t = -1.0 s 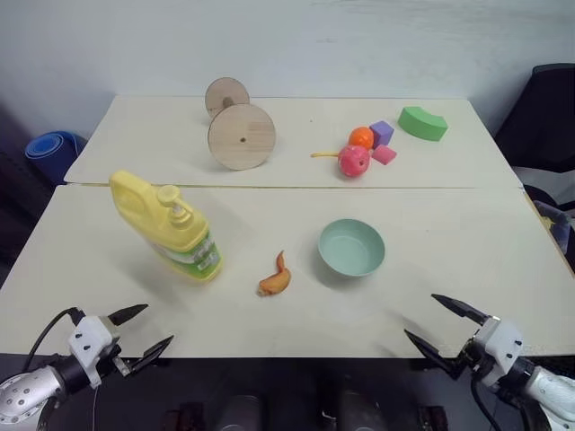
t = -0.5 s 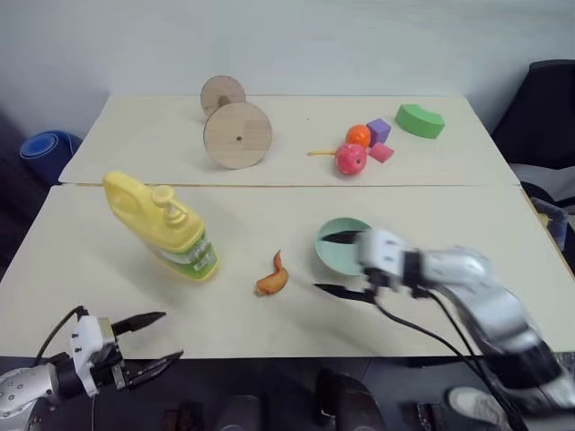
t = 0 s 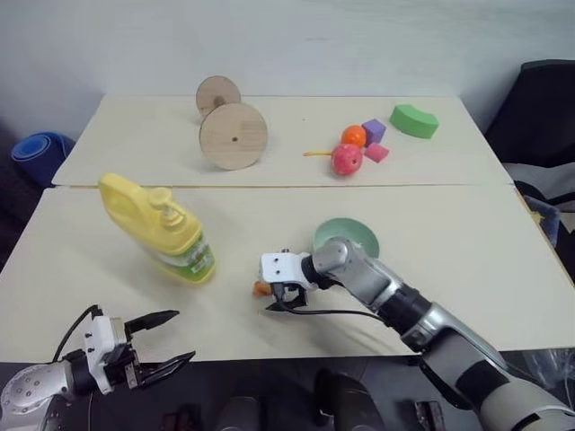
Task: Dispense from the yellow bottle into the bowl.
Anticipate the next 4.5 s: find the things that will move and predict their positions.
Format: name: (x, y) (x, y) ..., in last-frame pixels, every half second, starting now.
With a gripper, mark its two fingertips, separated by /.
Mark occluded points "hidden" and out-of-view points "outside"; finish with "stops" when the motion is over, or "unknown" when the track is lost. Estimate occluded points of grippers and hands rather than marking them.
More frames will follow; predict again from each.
orange toy chicken wing: (274, 278) (343, 277) (433, 268) (435, 272) (437, 275) (438, 277) hidden hidden hidden hidden
pale green bowl: (349, 247) (349, 247) (349, 247) (347, 244) (345, 241) (328, 236) (259, 222) (224, 218) (222, 216) (218, 216)
left gripper: (180, 312)/(196, 352) (208, 297)/(223, 340) (239, 277)/(253, 323) (220, 280)/(238, 321) (200, 282)/(222, 319) (176, 265)/(195, 289) (162, 198)/(169, 208) (166, 169)/(168, 173) (175, 174)/(178, 179) (180, 180)/(181, 184)
right gripper: (265, 309)/(269, 277) (333, 296)/(337, 274) (419, 279)/(424, 262) (381, 272)/(386, 259) (343, 265)/(349, 255) (308, 261)/(313, 253) (257, 261)/(259, 250) (225, 259)/(226, 246) (219, 256)/(222, 242) (216, 255)/(218, 241)

